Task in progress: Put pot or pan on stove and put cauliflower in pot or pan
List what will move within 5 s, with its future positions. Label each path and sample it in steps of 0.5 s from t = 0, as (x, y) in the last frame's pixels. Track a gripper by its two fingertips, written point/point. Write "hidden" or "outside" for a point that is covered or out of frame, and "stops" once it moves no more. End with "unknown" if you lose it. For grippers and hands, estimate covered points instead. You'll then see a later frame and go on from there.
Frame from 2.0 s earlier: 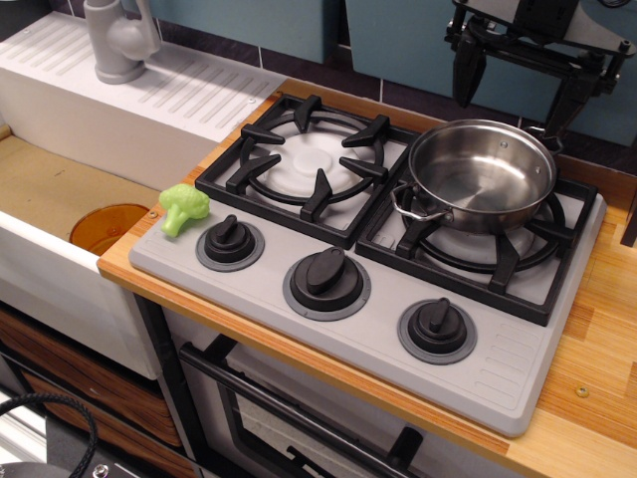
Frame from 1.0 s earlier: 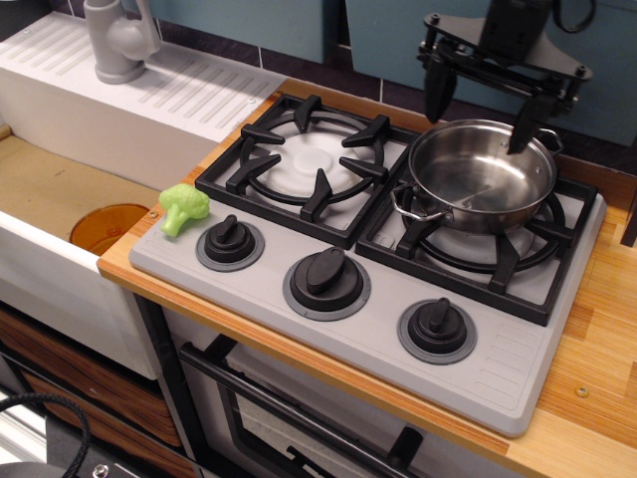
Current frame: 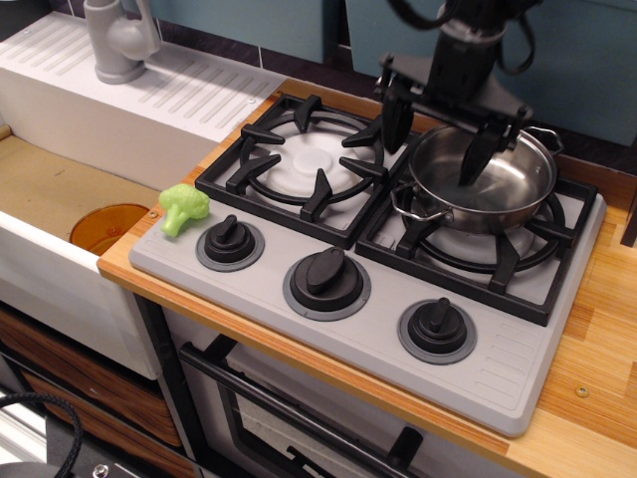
silver steel pot: (482, 176) (482, 177) (486, 178) (518, 188) (553, 186) (485, 131) (426, 109) (357, 116) (326, 125) (309, 133) (309, 134)
black robot gripper: (391, 153)/(465, 185) (385, 172)/(453, 201) (405, 183)/(451, 199) (437, 182)/(467, 191) (469, 160)/(490, 166) (406, 104)/(429, 110) (353, 86)/(376, 94) (290, 97)/(309, 107) (262, 114)/(278, 124) (244, 124)/(266, 136) (235, 105)/(293, 122)

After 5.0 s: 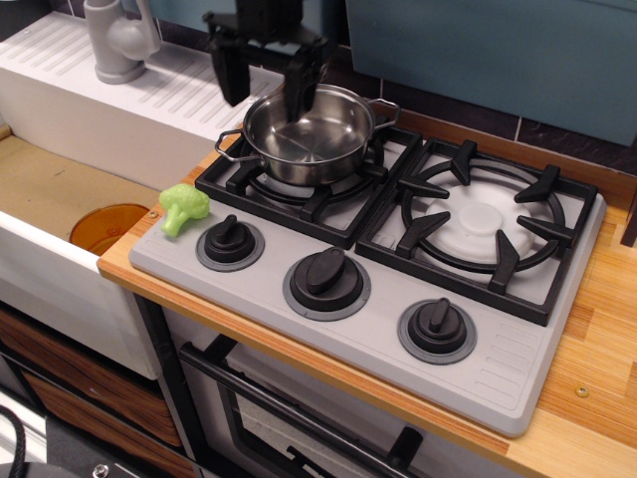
black robot gripper: (235, 105)/(293, 122) (253, 53)/(313, 72) (255, 44)/(316, 63) (220, 57)/(280, 81) (162, 79)/(220, 113) (143, 128)/(200, 163) (129, 167)/(187, 200) (137, 192)/(195, 221) (144, 211)/(199, 236) (158, 210)/(202, 229) (155, 209)/(201, 228)

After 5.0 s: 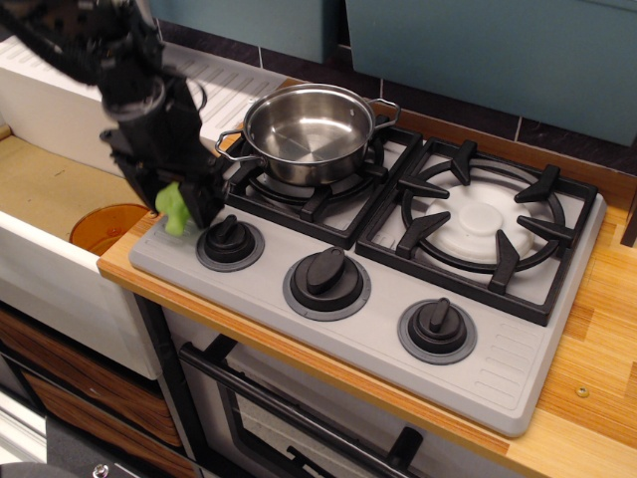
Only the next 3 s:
green toy cauliflower: (176, 205) (182, 102) (235, 87) (274, 109) (312, 132) (293, 127) (293, 127)
black robot gripper: (155, 209)/(201, 228) (160, 114)/(211, 128) (211, 101)/(265, 111) (237, 111)/(294, 121) (253, 116)/(317, 126) (225, 93)/(294, 108) (209, 62)/(283, 77)

